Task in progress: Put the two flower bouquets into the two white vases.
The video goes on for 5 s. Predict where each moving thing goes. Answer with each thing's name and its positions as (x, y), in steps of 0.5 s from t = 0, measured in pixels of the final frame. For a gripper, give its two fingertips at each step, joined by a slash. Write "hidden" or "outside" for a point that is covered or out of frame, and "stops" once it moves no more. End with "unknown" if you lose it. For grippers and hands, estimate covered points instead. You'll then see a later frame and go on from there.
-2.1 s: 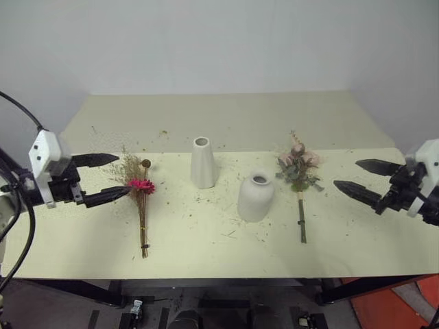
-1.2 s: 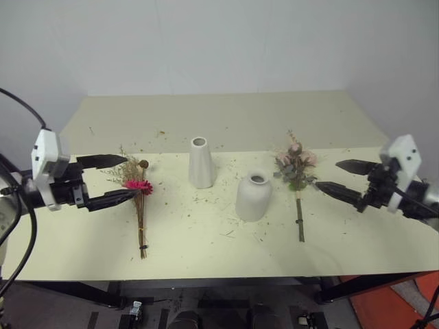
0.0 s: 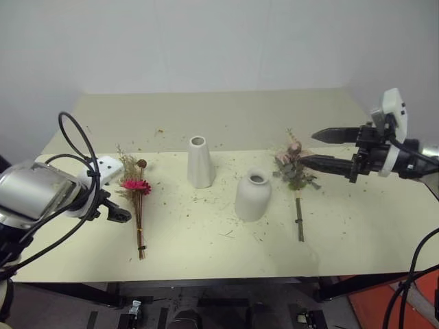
dried bouquet with magenta flower: (137, 191) (146, 187) (158, 181) (169, 175) (172, 173) (168, 160) (155, 133) (142, 106) (150, 64) (172, 47) (189, 41)
left gripper: (128, 213)/(130, 218) (144, 211)/(148, 216) (162, 201)/(165, 206) (180, 191)/(182, 196) (190, 188)/(193, 193) (189, 179)/(193, 183) (173, 161)/(175, 164) (156, 143)/(158, 146) (166, 104)/(168, 107) (187, 78)/(190, 80) (204, 67)/(207, 69)
right gripper: (311, 136)/(298, 160) (305, 140)/(294, 166) (304, 141)/(295, 168) (303, 142)/(295, 171) (304, 144)/(294, 172) (304, 145)/(293, 173) (303, 146)/(293, 173) (302, 147)/(293, 174) (302, 148)/(293, 174) stops

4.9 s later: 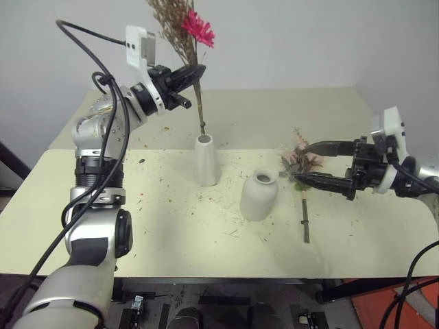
dried bouquet with magenta flower: (188, 39) (192, 46) (194, 59) (194, 79) (194, 99) stops
pale pink rose bouquet: (303, 176) (303, 176) (303, 176) (303, 176) (303, 176) (303, 176) (299, 176) (298, 175) (299, 169) (313, 135) (326, 49)
left gripper: (203, 65)/(206, 67) (206, 73)/(210, 76) (204, 89)/(210, 92) (195, 113)/(207, 120) (186, 138)/(204, 147) (174, 149)/(185, 175) (184, 142)/(186, 174) (177, 141)/(178, 175) (169, 144)/(172, 178) (163, 147)/(168, 178) (159, 144)/(165, 173)
right gripper: (305, 149)/(293, 176) (310, 144)/(297, 171) (313, 142)/(298, 169) (312, 142)/(298, 169) (312, 142)/(298, 169) (314, 166)/(300, 188) (300, 181)/(293, 190) (288, 190)/(284, 195) (294, 185)/(293, 188) (309, 155)/(308, 158) (309, 89)/(307, 92)

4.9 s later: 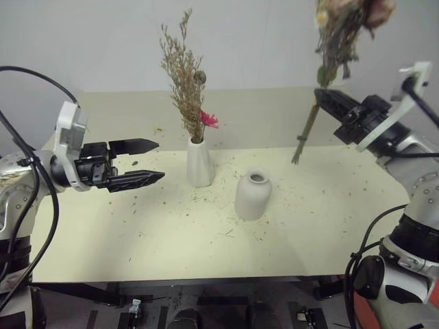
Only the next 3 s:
pale pink rose bouquet: (334, 49) (296, 49) (283, 68) (270, 86) (266, 104) (265, 115) (264, 123)
right gripper: (316, 89)/(314, 92) (283, 88)/(280, 91) (272, 110)/(270, 113) (262, 132)/(259, 134) (275, 150)/(267, 157) (292, 163)/(279, 177) (316, 173)/(298, 192)

